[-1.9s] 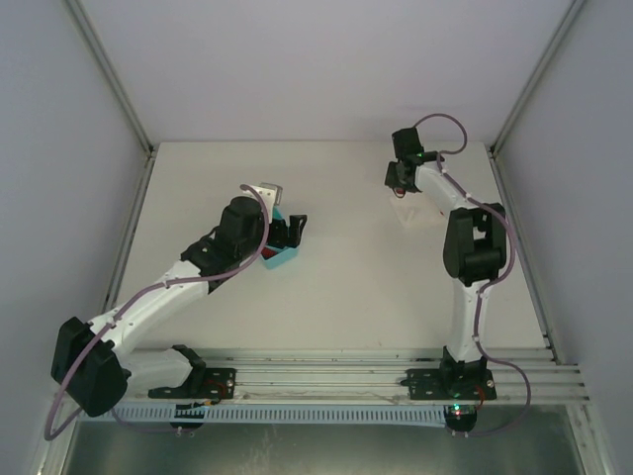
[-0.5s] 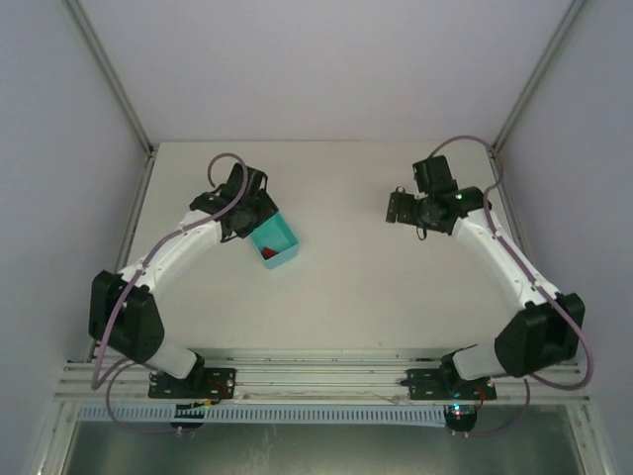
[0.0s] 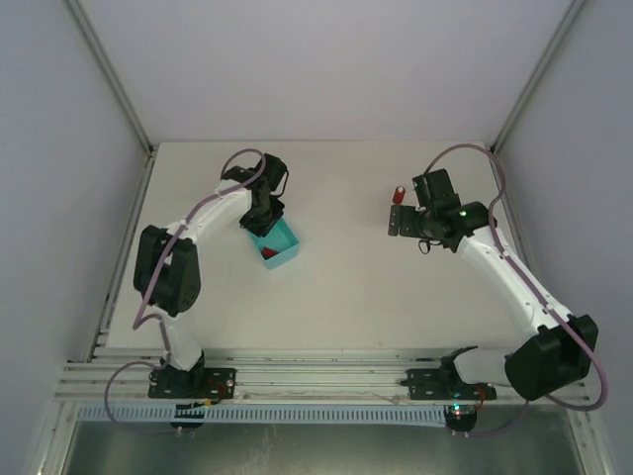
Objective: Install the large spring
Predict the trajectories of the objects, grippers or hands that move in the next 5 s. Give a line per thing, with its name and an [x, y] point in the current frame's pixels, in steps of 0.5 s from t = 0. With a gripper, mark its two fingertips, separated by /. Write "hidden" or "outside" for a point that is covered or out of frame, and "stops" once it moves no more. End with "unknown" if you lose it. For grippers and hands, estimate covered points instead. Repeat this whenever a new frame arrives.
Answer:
large red spring: [268, 253] [268, 253] [268, 253] [270, 252] [278, 247] [279, 246] [281, 244] [276, 246] [276, 246] [279, 245] hidden
robot's left gripper: [265, 233]/[273, 223] [263, 242]/[273, 230] [265, 250]/[275, 238] [268, 253]/[277, 241] [270, 253]/[279, 241] [269, 248]/[276, 240] [262, 240]/[270, 230] [263, 228]/[276, 220] [269, 247]/[283, 239] [274, 253]/[287, 245] [274, 251]/[284, 245]

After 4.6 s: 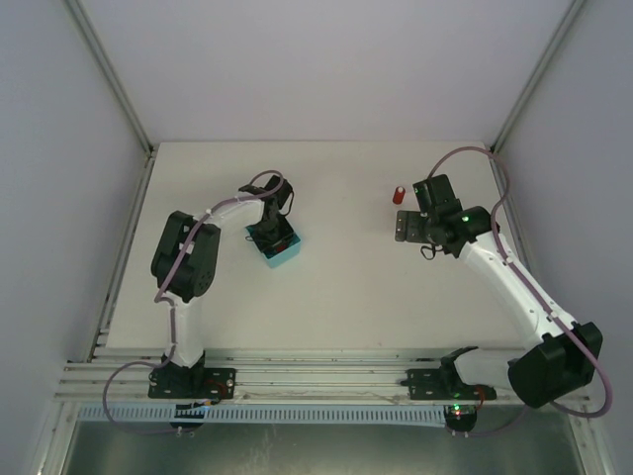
large red spring: [279, 245] hidden hidden hidden [330, 205] [338, 212] hidden hidden hidden [409, 203] [416, 202]
robot's left gripper: [274, 253]/[287, 246] [274, 250]/[284, 245] [267, 213]/[278, 210] [294, 199]/[305, 204] [326, 199]/[334, 209] [337, 209]/[344, 220] [338, 212]/[345, 223] [338, 213]/[344, 224] [329, 199]/[352, 231] [291, 187]/[325, 203] [264, 191]/[300, 199]
robot's right gripper: [402, 225]/[443, 229] [402, 225]/[443, 229] [396, 215]/[437, 219] [365, 194]/[398, 201] [340, 204]/[359, 210] [328, 207]/[347, 211] [329, 220]/[345, 222] [330, 219]/[340, 221] [362, 205]/[374, 207] [417, 199]/[429, 203] [412, 199]/[423, 203]

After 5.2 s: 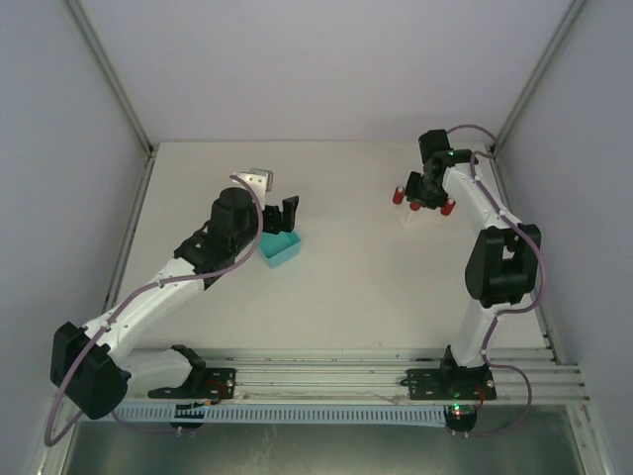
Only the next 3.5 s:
large red spring: [415, 203] [413, 208] [410, 214] stops
robot's left gripper: [260, 192]/[297, 199] [259, 192]/[296, 199] [261, 194]/[298, 201] [256, 193]/[293, 199] [220, 195]/[258, 198] [201, 211]/[238, 211] [189, 225]/[225, 223] [182, 227]/[218, 223]
robot's right gripper: [412, 199]/[423, 203] [410, 203]/[421, 207] [406, 211]/[417, 215] [411, 203]/[439, 212] [425, 215]/[463, 221] [414, 229]/[449, 228] stops

